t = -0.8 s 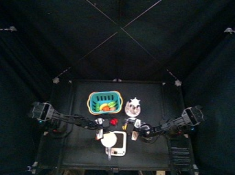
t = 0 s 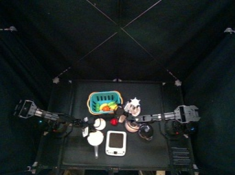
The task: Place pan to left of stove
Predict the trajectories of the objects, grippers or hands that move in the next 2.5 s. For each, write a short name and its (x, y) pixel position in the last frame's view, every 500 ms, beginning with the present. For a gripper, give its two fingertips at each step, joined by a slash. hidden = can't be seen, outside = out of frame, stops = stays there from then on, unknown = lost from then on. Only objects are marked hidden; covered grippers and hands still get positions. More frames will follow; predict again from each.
white pan with gray handle: (95, 140) (93, 141) (90, 145) (89, 148) (94, 144) (96, 143)
orange toy carrot: hidden (99, 137) (99, 137) (99, 137) (104, 133) (105, 132)
small yellow toy banana: (116, 108) (110, 103) stops
robot's left gripper: (97, 130)/(96, 133) (94, 132)/(94, 134) (91, 136)/(91, 138) (89, 138)/(89, 141) (95, 134)/(95, 137) (97, 130)/(97, 137)
robot's right gripper: (114, 112)/(117, 105) (110, 105)/(114, 99) (109, 107)/(114, 100) (109, 107)/(113, 100) (110, 107)/(114, 100) (111, 108)/(116, 101)

